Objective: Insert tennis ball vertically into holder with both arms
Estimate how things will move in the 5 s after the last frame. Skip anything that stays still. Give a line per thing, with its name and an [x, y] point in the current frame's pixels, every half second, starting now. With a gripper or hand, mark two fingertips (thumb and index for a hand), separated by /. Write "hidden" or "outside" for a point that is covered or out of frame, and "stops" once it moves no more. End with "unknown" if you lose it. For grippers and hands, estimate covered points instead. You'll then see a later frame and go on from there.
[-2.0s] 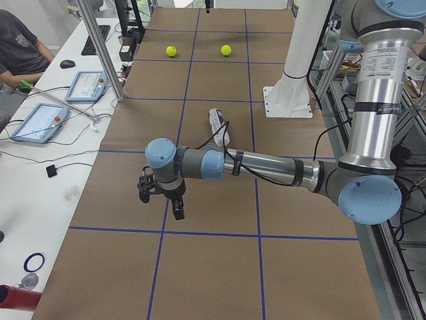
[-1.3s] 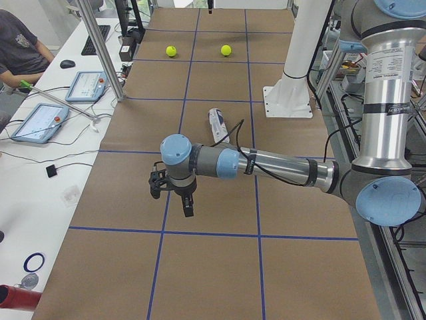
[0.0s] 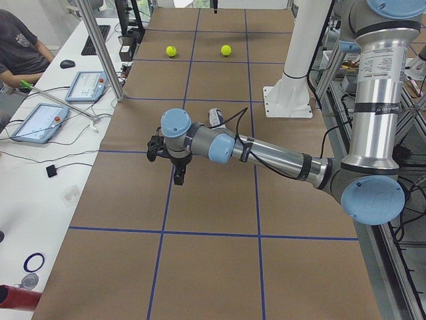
robot's left gripper: [181, 182]/[186, 161] [174, 156]/[185, 139] [177, 124]/[193, 115] [194, 109]/[210, 103] [201, 107]/[216, 105] [204, 110]/[219, 108] [205, 114]/[220, 112] [207, 118]/[222, 115] [208, 118]/[223, 115] [209, 119]/[223, 116] [208, 115]/[221, 113]

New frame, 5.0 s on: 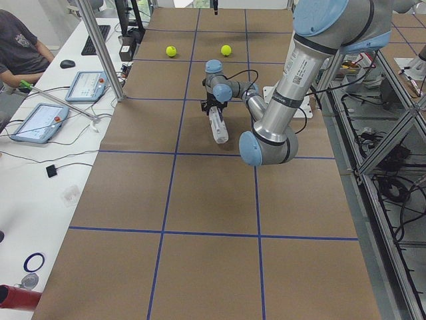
clear tennis ball can: [218, 125] [212, 106] [205, 88] [201, 76] [202, 74] [202, 71] [202, 72] [202, 74] [202, 76] [203, 78] [204, 80]
yellow tennis ball: [226, 50] [226, 50] [226, 50] [226, 50] [226, 50] [226, 50] [226, 50] [226, 50] [226, 49] [222, 47] [216, 45]
robot's left gripper: [208, 115]/[221, 113] [195, 92]/[207, 90] [188, 69]/[200, 65] [193, 58]/[205, 52] [193, 58]/[204, 52] [193, 60]/[204, 54] [193, 61]/[204, 54] [193, 63]/[205, 56] [193, 66]/[204, 59] [193, 67]/[205, 61] [194, 69]/[205, 63]
robot's right gripper: [218, 14]/[218, 8] [217, 14]/[217, 8] [216, 17]/[215, 11] [217, 22]/[215, 17] [218, 37]/[218, 33] [226, 47]/[226, 41] [229, 49]/[229, 43] [229, 51]/[228, 45] [229, 51]/[229, 47] [224, 45]/[224, 42] [213, 42]/[215, 39]

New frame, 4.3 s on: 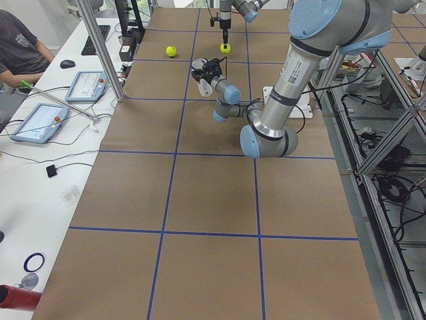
clear tennis ball can: [202, 77] [204, 79] [205, 81] [206, 82] [208, 83] stops
yellow tennis ball: [225, 48] [219, 46] [212, 43] [207, 42] [207, 44] [208, 47] [208, 50] [209, 54] [209, 57] [210, 59] [210, 65]
robot's left gripper: [193, 67]/[204, 60] [193, 69]/[205, 63] [196, 68]/[207, 63] [198, 70]/[210, 65] [200, 71]/[212, 66] stops
robot's right gripper: [228, 48]/[228, 45] [218, 43]/[218, 40] [210, 41]/[211, 38] [208, 43]/[210, 39] [208, 45]/[211, 42] [208, 47]/[211, 44] [208, 52]/[212, 49] [209, 54]/[212, 51] [209, 59]/[213, 56] [210, 61]/[213, 58] [210, 63]/[214, 59]

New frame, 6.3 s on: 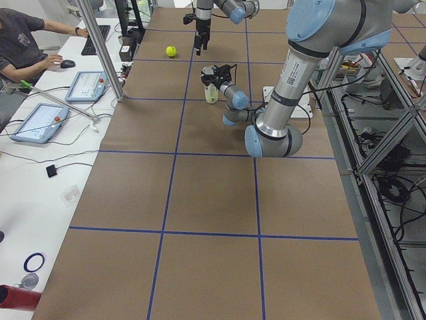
yellow tennis ball: [171, 51] [171, 51] [171, 51] [171, 51] [171, 51] [171, 51] [175, 47] [190, 50] [208, 55] [209, 56] [210, 58]
hand on the left: [57, 56]/[63, 58] [60, 56]/[66, 59] [63, 57]/[69, 60] [66, 57]/[72, 61] [66, 58]/[72, 61] [66, 58]/[72, 61] [66, 58]/[72, 61] [66, 58]/[72, 61] [66, 58]/[72, 61] outside outside
hand on the right: [87, 37]/[94, 34] [88, 37]/[94, 34] [88, 37]/[95, 34] [89, 37]/[95, 35] [89, 37]/[95, 35] [89, 37]/[95, 35] [89, 37]/[95, 35] [89, 38]/[95, 35] [89, 38]/[95, 35] [77, 41]/[83, 39] [65, 43]/[71, 43]
robot's right gripper: [200, 57]/[206, 51] [183, 50]/[188, 43] [171, 54]/[175, 46] [170, 55]/[174, 47] [172, 57]/[175, 48] [172, 57]/[175, 50] [171, 52]/[175, 46] [193, 54]/[198, 50] [206, 59]/[211, 56] [209, 62]/[214, 58] [210, 63]/[215, 59]

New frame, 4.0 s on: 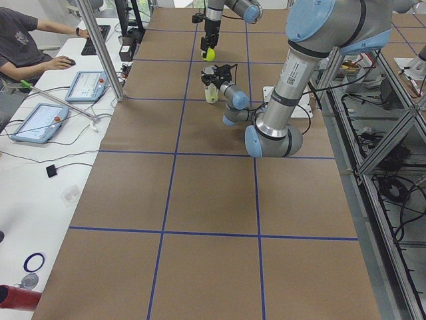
yellow tennis ball: [208, 55] [209, 56] [210, 58] [211, 61] [211, 71] [211, 81] [211, 85] stops
hand on the right: [89, 38]/[95, 35] [77, 41]/[83, 39] [65, 43]/[71, 43] [55, 45]/[61, 47] outside outside outside outside outside outside outside
robot's left gripper: [203, 72]/[215, 66] [203, 72]/[215, 67] [203, 72]/[215, 66] [203, 72]/[215, 66] [203, 71]/[215, 66] [205, 68]/[219, 62] [186, 86]/[201, 77] [147, 127]/[158, 113] [138, 154]/[145, 137] [148, 189]/[157, 171] [155, 198]/[163, 178]
robot's right gripper: [206, 59]/[211, 56] [209, 62]/[214, 58] [210, 63]/[215, 59] [209, 64]/[215, 60] [208, 64]/[216, 59] [208, 62]/[215, 56] [200, 50]/[205, 43] [194, 34]/[196, 26] [193, 27]/[195, 19] [196, 20]/[197, 13] [202, 14]/[202, 8]

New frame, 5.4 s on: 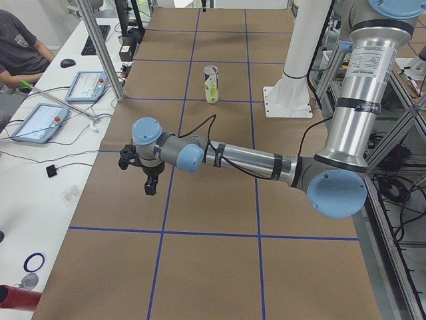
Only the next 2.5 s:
robot's left gripper: [154, 192]/[160, 172] [163, 192]/[169, 171] [171, 195]/[175, 174] [173, 196]/[178, 175] stops

